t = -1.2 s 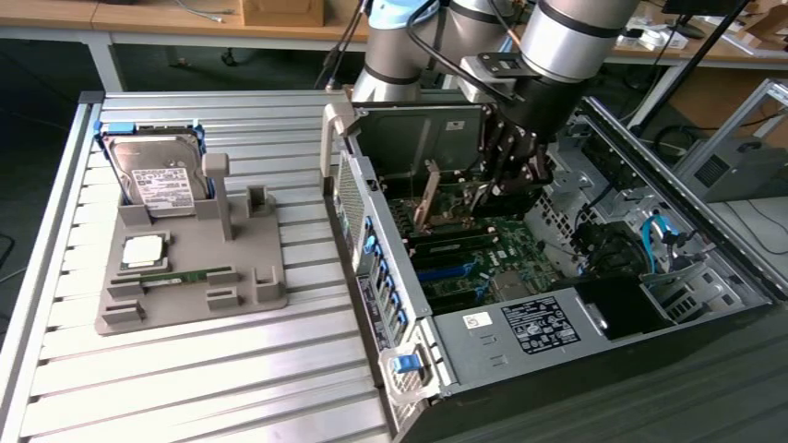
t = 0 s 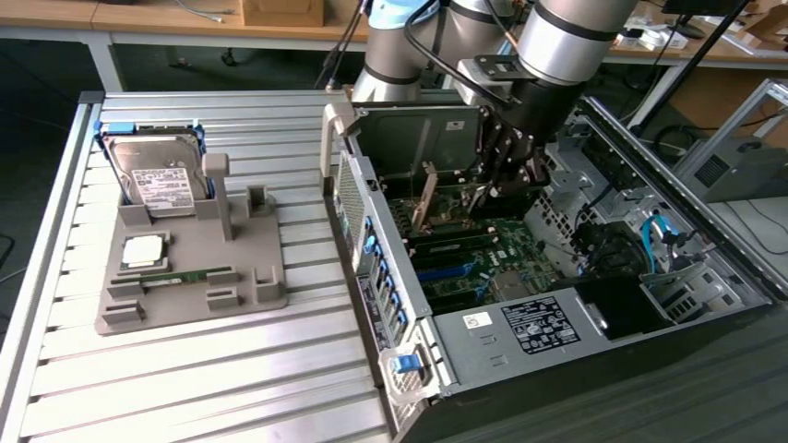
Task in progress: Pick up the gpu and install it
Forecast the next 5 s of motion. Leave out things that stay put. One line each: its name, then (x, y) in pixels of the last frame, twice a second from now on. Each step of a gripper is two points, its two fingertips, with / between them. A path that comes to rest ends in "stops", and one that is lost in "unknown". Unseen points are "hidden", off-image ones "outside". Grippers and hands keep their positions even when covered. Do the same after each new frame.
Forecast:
green graphics card with metal bracket: (477, 202) (476, 203) (475, 203) (474, 204) (473, 206) (471, 208) (470, 210) (468, 212) (466, 215) stops
gripper: (480, 192)/(485, 202) (479, 193)/(484, 203) (479, 193)/(484, 203) (478, 194)/(483, 204) (477, 195)/(482, 205) (474, 197)/(479, 207) (474, 201)/(479, 211) (473, 203)/(478, 213) (471, 206)/(476, 217) (468, 209)/(473, 220) (465, 213)/(470, 224)

